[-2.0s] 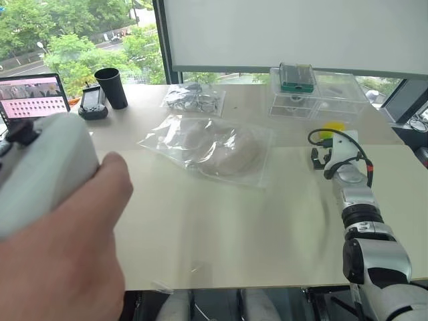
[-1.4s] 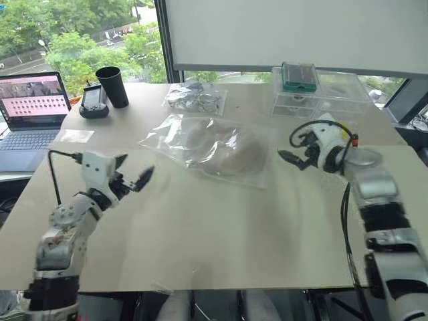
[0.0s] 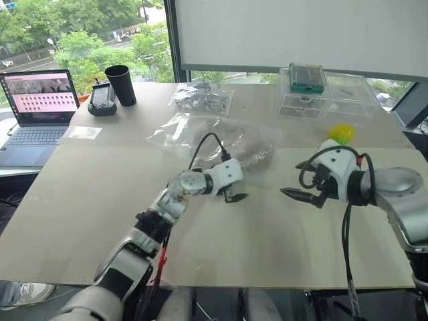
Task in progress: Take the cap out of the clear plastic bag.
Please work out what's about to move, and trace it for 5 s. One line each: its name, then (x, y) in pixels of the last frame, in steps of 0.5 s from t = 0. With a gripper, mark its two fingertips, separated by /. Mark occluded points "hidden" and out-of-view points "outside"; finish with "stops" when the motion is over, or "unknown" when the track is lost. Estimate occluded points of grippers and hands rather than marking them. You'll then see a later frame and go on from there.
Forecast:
clear plastic bag: (221, 147) (218, 144) (211, 138) (209, 138) (199, 146) (190, 154) (200, 160) (200, 161) (197, 161) (194, 161) (193, 161)
beige cap: (231, 148) (227, 145) (220, 140) (219, 140) (211, 147) (203, 154) (212, 162) (210, 164) (207, 164) (204, 163) (202, 163)
left gripper: (235, 173)/(248, 195) (239, 147)/(243, 170) (228, 138)/(232, 158) (227, 144)/(230, 148) (207, 152)/(209, 155) (187, 160)/(187, 162) (194, 173)/(194, 175) (182, 170)/(181, 181) (163, 163)/(161, 186) (178, 151)/(177, 178) (209, 154)/(208, 182)
right gripper: (280, 190)/(295, 167) (276, 186)/(292, 164) (272, 184)/(290, 161) (271, 183)/(289, 160) (265, 178)/(284, 157) (260, 174)/(279, 153) (263, 172)/(282, 151) (264, 171)/(283, 150) (263, 171)/(281, 149) (266, 176)/(282, 154) (267, 179)/(284, 157)

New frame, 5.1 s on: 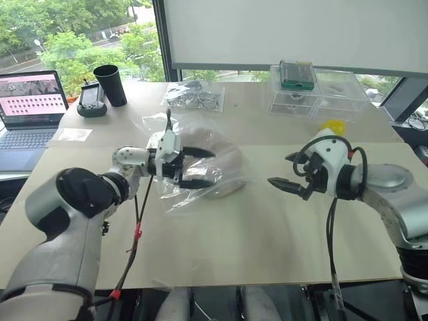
left gripper: (216, 155)/(215, 183) (197, 119)/(210, 136) (178, 121)/(189, 125) (177, 126)/(194, 128) (207, 114)/(222, 131) (210, 142)/(215, 167) (192, 141)/(201, 160) (154, 122)/(174, 130) (118, 137)/(138, 138) (89, 136)/(114, 134) (135, 143)/(158, 152)
right gripper: (267, 179)/(285, 158) (264, 167)/(285, 150) (268, 153)/(292, 140) (269, 144)/(293, 136) (274, 141)/(297, 136) (278, 143)/(300, 138) (271, 143)/(294, 134) (267, 139)/(291, 127) (290, 130)/(313, 124) (303, 129)/(326, 124) (296, 139)/(319, 133)

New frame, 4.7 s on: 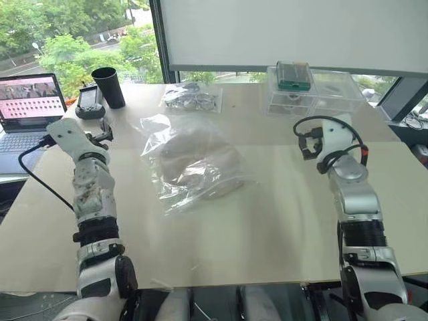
clear plastic bag: (191, 162) (187, 164) (187, 164) (186, 163) (185, 164) (189, 163) (192, 160) (192, 158) (194, 154) (195, 151) (197, 147)
left gripper: (79, 127)/(104, 118) (173, 154)/(194, 175) (189, 179)/(204, 206) (180, 169)/(195, 195) (191, 177)/(202, 198) (200, 183)/(209, 202) (200, 179)/(210, 195) (200, 171)/(208, 180) (200, 158)/(205, 165) (199, 145)/(202, 149) (203, 135)/(205, 138)
right gripper: (300, 134)/(323, 129) (293, 142)/(316, 136) (293, 140)/(316, 135) (294, 139)/(317, 134) (270, 184)/(283, 164) (257, 202)/(265, 177) (254, 200)/(261, 175) (247, 196)/(256, 170) (231, 192)/(242, 165) (216, 187)/(229, 159) (208, 188)/(219, 160)

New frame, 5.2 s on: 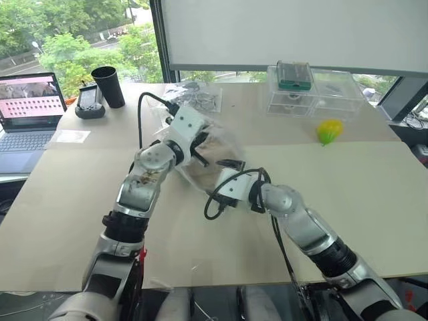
clear plastic bag: (199, 146) (199, 146) (199, 146) (198, 146) (197, 146) (199, 147) (202, 149) (204, 155) (205, 168) (205, 172) (204, 171)
beige cap: (203, 160) (203, 160) (203, 159) (202, 155) (203, 153) (211, 157) (225, 167) (228, 174) (221, 188) (224, 202) (225, 191)
left gripper: (206, 132)/(208, 134) (206, 132)/(208, 135) (205, 134)/(207, 137) (205, 135)/(207, 138) (207, 133)/(209, 136) (215, 127)/(217, 130) (225, 120)/(227, 123) (224, 125)/(225, 127) (211, 152)/(212, 155) stops
right gripper: (207, 191)/(216, 162) (212, 187)/(222, 160) (211, 177)/(218, 165) (217, 164)/(219, 161) (221, 165)/(223, 161) (237, 165)/(237, 160) (253, 164)/(254, 160) (254, 167)/(255, 164) (240, 195)/(240, 190) (250, 212)/(249, 208) (261, 191)/(258, 183)

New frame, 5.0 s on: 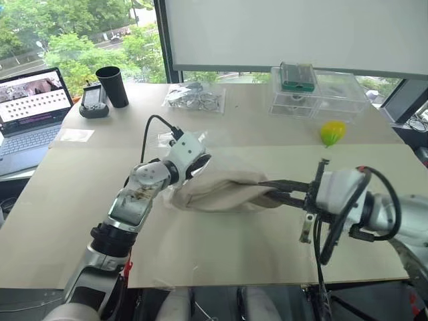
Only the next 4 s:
clear plastic bag: (204, 171) (203, 166) (207, 165) (187, 174) (191, 181) (187, 181) (184, 182) (182, 183) (181, 185)
beige cap: (225, 191) (253, 112) (284, 33) (242, 79) (213, 164) stops
left gripper: (210, 154)/(211, 157) (207, 153)/(208, 156) (207, 152)/(208, 154) (187, 168)/(186, 171) (187, 187)/(187, 189) (184, 191)/(183, 197) (147, 179)/(158, 182) (110, 167)/(133, 166) (57, 164)/(90, 161)
right gripper: (261, 191)/(258, 183) (295, 106)/(297, 102) (331, 45)/(335, 39) (274, 88)/(274, 82) (229, 181)/(228, 177) (231, 191)/(231, 179) (253, 171)/(262, 160) (274, 152)/(293, 142) (302, 147)/(325, 141)

